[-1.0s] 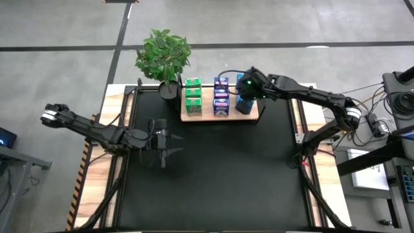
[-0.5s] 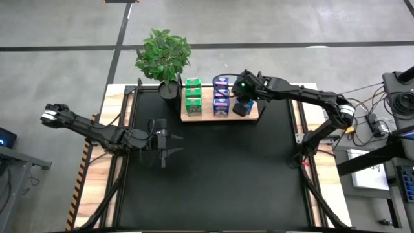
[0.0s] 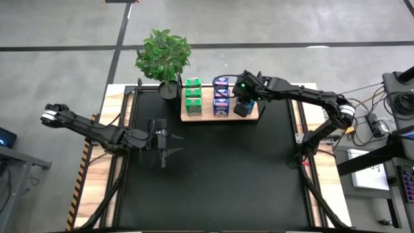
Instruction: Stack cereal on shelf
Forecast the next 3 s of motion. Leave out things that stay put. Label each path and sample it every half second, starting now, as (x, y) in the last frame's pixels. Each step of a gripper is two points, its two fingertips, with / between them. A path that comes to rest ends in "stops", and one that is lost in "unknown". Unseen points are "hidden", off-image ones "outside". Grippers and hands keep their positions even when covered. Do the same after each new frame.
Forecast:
left gripper: (184, 148)/(184, 138) (183, 149)/(183, 138) (173, 151)/(174, 143) (163, 144)/(164, 140) (157, 138)/(157, 137) (159, 140)/(159, 138) (162, 147)/(162, 146)
right gripper: (235, 102)/(255, 104) (233, 106)/(248, 107) (229, 118)/(233, 115) (239, 122)/(240, 120) (249, 124)/(249, 123) (256, 126)/(256, 124) (265, 122)/(265, 120)

